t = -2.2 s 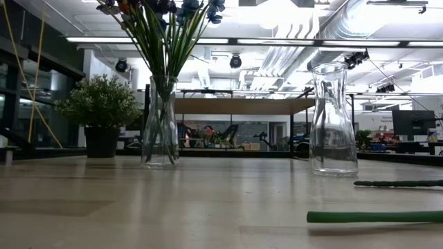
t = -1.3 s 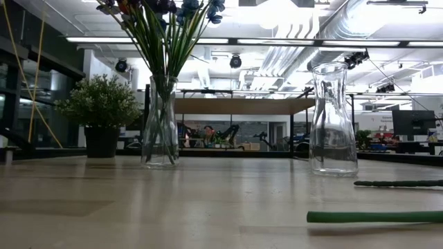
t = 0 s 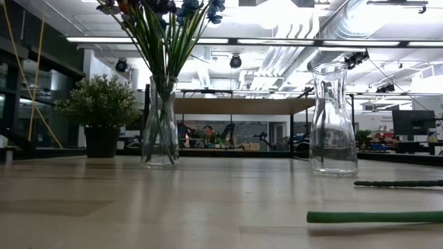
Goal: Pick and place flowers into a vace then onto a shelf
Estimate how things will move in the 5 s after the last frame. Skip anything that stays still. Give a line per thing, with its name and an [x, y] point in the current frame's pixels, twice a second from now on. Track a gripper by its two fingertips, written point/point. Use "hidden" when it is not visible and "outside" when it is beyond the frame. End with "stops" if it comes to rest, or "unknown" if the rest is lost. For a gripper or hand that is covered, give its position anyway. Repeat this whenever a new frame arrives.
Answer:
red artificial flower bunch: hidden hidden hidden [344, 6] [330, 15] [326, 20] [330, 25] [329, 29] [327, 33] stops
black robot gripper: outside outside outside outside outside outside outside outside [314, 9]/[317, 14] [314, 14]/[317, 19] [314, 19]/[317, 23]

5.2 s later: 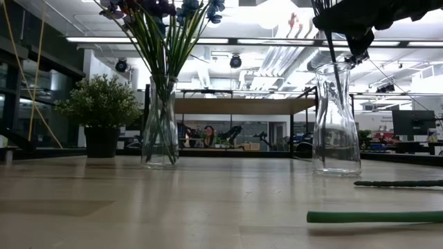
red artificial flower bunch: [327, 36] [327, 38] [323, 41] [319, 47] [315, 53] stops
black robot gripper: [314, 21]/[317, 26] [316, 28]/[318, 32] [316, 26]/[323, 36] [328, 21]/[328, 34] [340, 15]/[332, 32] outside outside outside outside outside outside

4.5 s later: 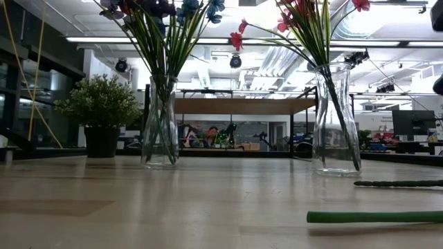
flower with dark green twisted stem: [399, 183] [399, 183] [403, 174] [413, 152] [422, 129] [418, 57] hidden hidden hidden hidden hidden

